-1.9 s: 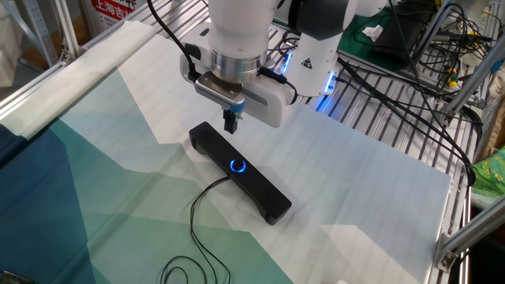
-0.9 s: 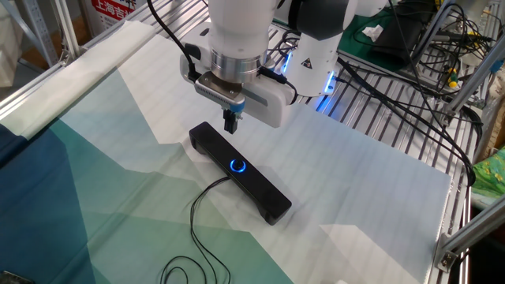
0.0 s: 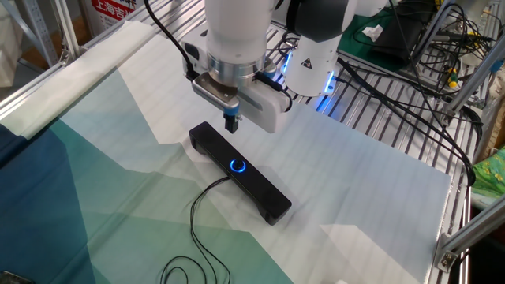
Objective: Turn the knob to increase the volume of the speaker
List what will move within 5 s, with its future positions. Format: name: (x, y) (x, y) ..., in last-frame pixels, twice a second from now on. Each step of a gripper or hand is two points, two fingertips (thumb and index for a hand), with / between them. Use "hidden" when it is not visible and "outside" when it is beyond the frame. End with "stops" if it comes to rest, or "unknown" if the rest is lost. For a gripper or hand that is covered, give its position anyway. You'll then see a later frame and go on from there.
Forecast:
gripper: (232, 130)/(232, 130) (233, 130)/(233, 130) (233, 130)/(233, 130) (234, 130)/(234, 130) (234, 130)/(234, 130) (234, 131)/(234, 131) (234, 130)/(234, 130) (234, 134)/(234, 134) (231, 147)/(231, 147) (233, 160)/(233, 160) (235, 167)/(235, 167)

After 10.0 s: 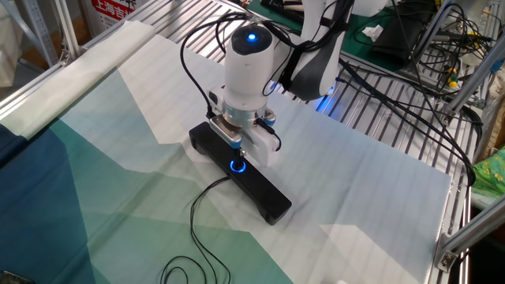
black speaker with blue-lit knob: (240, 172) (240, 172) (240, 172) (240, 172) (240, 172) (234, 178) (219, 191) (211, 198) stops
human hand: outside outside outside outside (268, 219)/(279, 189) (266, 224)/(273, 192) (259, 235)/(263, 201) (259, 244)/(261, 204) (361, 260)/(359, 241) outside outside
gripper: (239, 163)/(239, 163) (239, 163)/(239, 163) (239, 163)/(239, 163) (228, 153)/(250, 174) (227, 154)/(251, 173) (227, 155)/(251, 174) (226, 155)/(251, 174) (225, 159)/(250, 179) (224, 161)/(249, 181) (220, 167)/(246, 188) (215, 171)/(241, 192)

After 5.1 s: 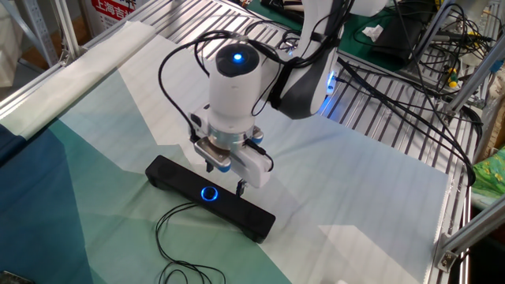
gripper: (212, 173)/(239, 194) (208, 176)/(234, 197) (201, 180)/(229, 200) (199, 183)/(227, 203) (199, 183)/(227, 203) (198, 185)/(226, 205) (198, 185)/(226, 205) (198, 185)/(226, 205) (198, 185)/(226, 205) (198, 185)/(226, 205) (208, 192)/(214, 197)

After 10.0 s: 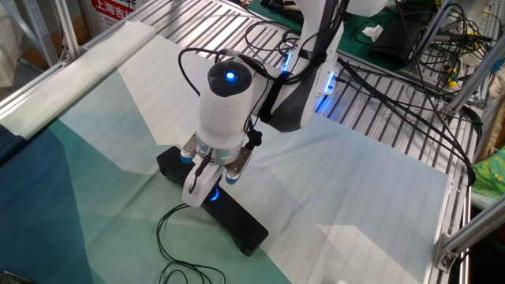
gripper: (213, 191)/(209, 197) (213, 191)/(209, 197) (214, 192)/(208, 196) (214, 192)/(208, 196) (214, 192)/(208, 196) (214, 193)/(207, 196) (214, 193)/(207, 196) (215, 192)/(208, 196) (216, 192)/(209, 196) (216, 192)/(209, 196) (227, 185)/(198, 201)

